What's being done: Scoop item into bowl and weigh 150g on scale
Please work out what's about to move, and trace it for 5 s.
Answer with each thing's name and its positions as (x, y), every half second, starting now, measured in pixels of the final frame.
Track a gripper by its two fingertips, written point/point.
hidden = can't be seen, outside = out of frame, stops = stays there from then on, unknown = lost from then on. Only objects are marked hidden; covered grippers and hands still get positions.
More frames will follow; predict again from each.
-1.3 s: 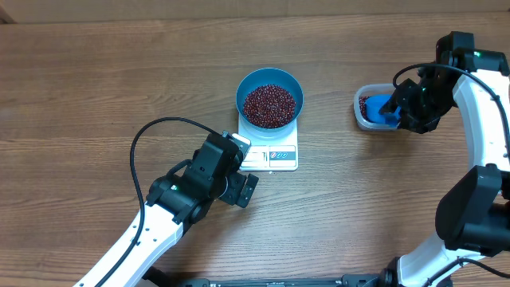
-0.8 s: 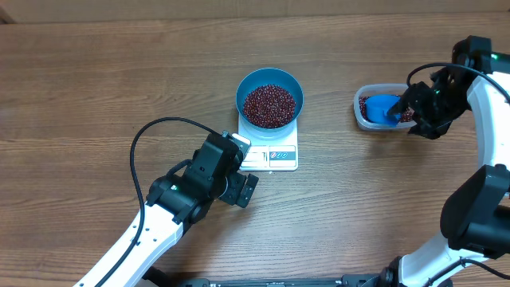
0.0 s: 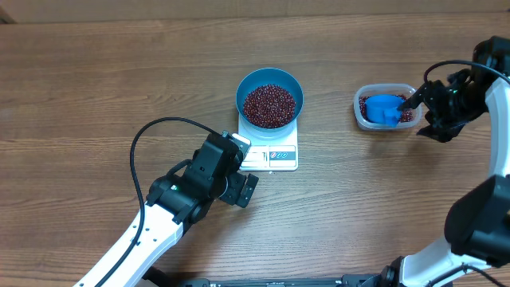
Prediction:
robot's right gripper: (400, 110)/(418, 131) (420, 98)/(443, 121) (403, 130)/(444, 155) (402, 129)/(442, 155) (412, 102)/(455, 124) (422, 87)/(473, 97) (377, 138)/(421, 134) (364, 155)/(404, 150) (358, 162)/(397, 158) stops

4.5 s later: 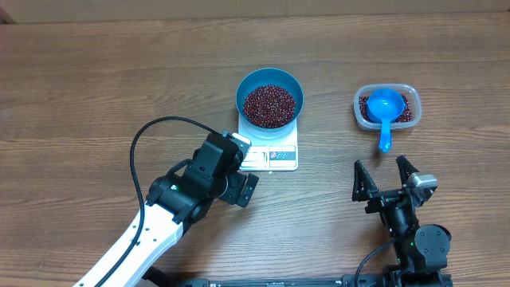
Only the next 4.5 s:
robot's left gripper: (215, 162)/(251, 180) (212, 161)/(248, 179) (150, 136)/(192, 141) (140, 161)/(183, 162) (141, 168)/(183, 169) stops

